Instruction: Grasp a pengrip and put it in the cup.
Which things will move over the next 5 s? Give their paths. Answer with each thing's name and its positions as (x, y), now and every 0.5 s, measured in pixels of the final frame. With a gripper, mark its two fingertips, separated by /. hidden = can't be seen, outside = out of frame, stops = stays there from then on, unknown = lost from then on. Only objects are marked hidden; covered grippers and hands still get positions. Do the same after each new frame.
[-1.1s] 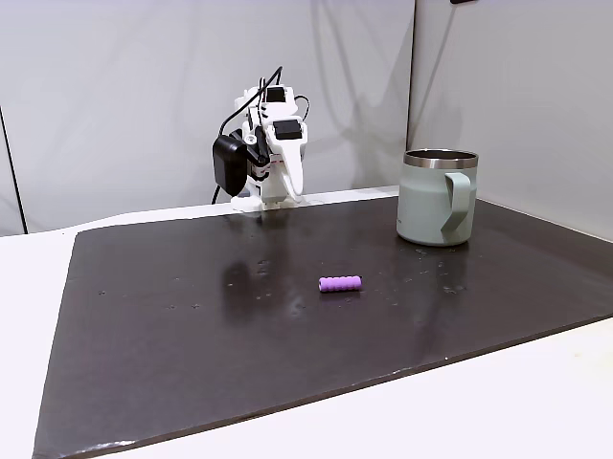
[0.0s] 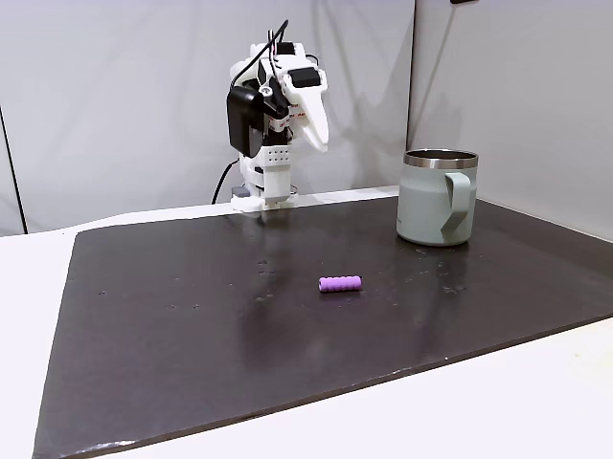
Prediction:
purple pen grip: (340, 284) (340, 284) (340, 284) (340, 284) (340, 284) (333, 264) (317, 214) (301, 164) (409, 103) (444, 100) hidden
white robot gripper: (325, 143)/(323, 151) (343, 185)/(340, 186) (362, 226)/(358, 221) (356, 262)/(352, 252) (331, 284)/(329, 273) (326, 273)/(324, 264) (311, 220)/(309, 214) (295, 167)/(294, 164) (410, 102)/(402, 105) (455, 93)/(436, 104) (477, 72)/(438, 106)

